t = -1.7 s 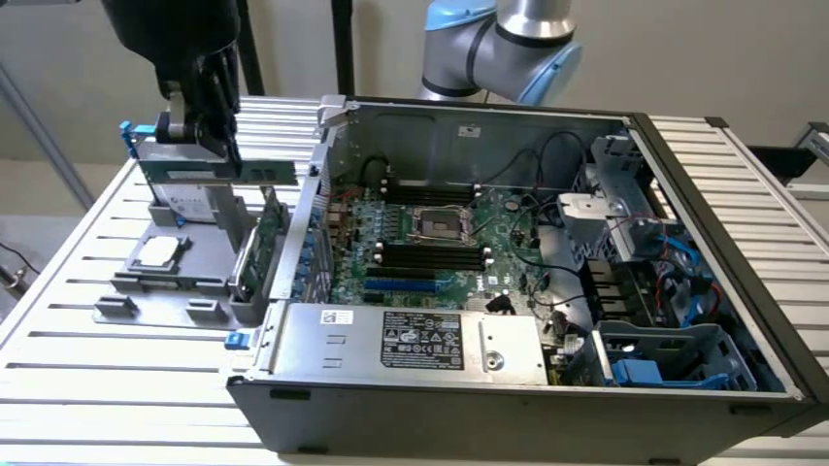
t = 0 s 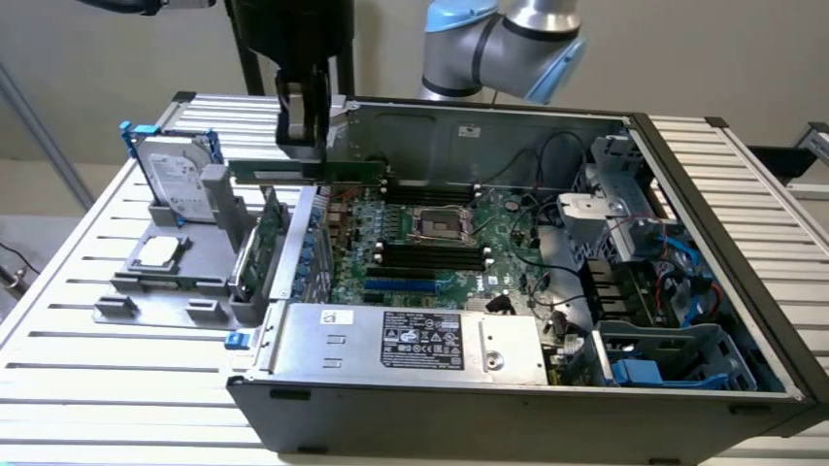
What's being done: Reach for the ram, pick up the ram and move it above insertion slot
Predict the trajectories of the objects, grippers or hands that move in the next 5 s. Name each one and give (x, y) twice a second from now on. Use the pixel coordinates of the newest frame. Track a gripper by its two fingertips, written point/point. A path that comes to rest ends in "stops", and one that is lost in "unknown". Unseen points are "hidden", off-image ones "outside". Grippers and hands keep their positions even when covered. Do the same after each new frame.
green RAM stick: (307, 172) (332, 172) (357, 171) (382, 170) (405, 168) (421, 162) (431, 156) (438, 151) (442, 150) stops
gripper: (324, 172)/(323, 175) (349, 173)/(349, 176) (374, 172)/(374, 175) (398, 171)/(399, 174) (422, 168)/(422, 171) (437, 161)/(437, 164) (446, 155)/(446, 158) (452, 152)/(452, 154) (456, 151)/(456, 153) stops

